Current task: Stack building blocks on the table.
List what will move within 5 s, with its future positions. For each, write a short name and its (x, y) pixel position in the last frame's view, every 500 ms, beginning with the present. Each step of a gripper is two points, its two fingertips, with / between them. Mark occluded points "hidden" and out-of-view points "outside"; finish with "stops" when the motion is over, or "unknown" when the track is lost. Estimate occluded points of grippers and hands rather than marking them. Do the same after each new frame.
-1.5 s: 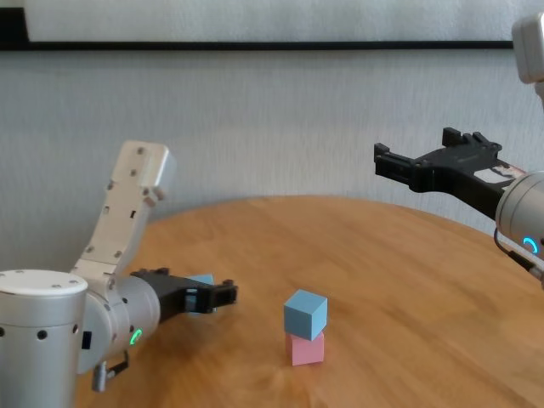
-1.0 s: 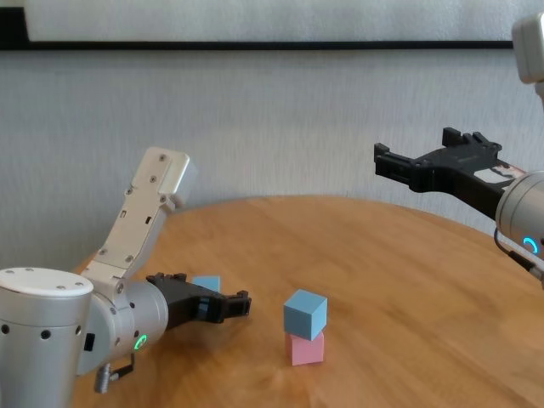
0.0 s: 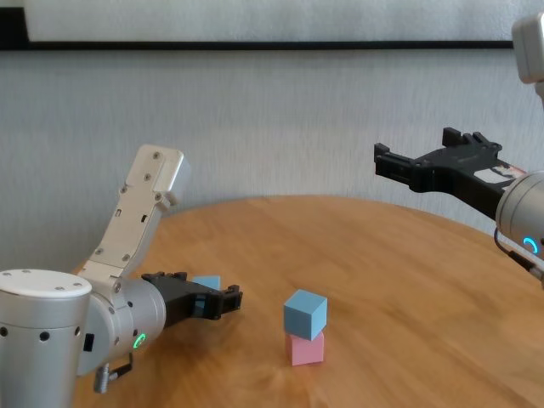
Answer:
blue cube block: (205, 297) (204, 296) (203, 295) (190, 275) (257, 247) (298, 268) (308, 284) stops
robot's left gripper: (178, 274)/(224, 286) (186, 276)/(215, 283) (187, 272)/(211, 278) (199, 249)/(222, 256) (255, 230)/(276, 241) (300, 246)/(319, 260) (315, 263)/(333, 277) (314, 267)/(332, 280) (310, 265)/(328, 278) (313, 265)/(330, 277) (314, 268)/(331, 280)

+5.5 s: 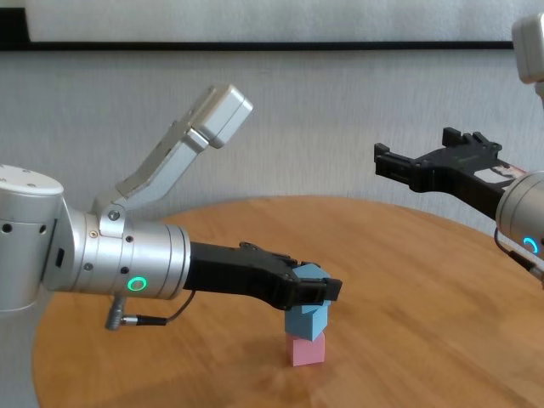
robot's left gripper: (313, 274)/(331, 287) (313, 276)/(331, 290) (309, 273)/(335, 292) (303, 258)/(342, 286) (291, 222)/(337, 248) (250, 175)/(303, 197) (198, 143)/(257, 159) (184, 123)/(247, 138) (189, 118)/(254, 135) (193, 124)/(258, 139) (194, 127)/(259, 141)
robot's right gripper: (374, 146)/(436, 132) (374, 146)/(436, 132) (374, 146)/(436, 132) (374, 146)/(436, 132) (374, 146)/(436, 132) (373, 143)/(435, 129) (364, 135)/(425, 122) (355, 140)/(418, 126) (362, 147)/(427, 131) (358, 150)/(423, 135) (356, 152)/(420, 137)

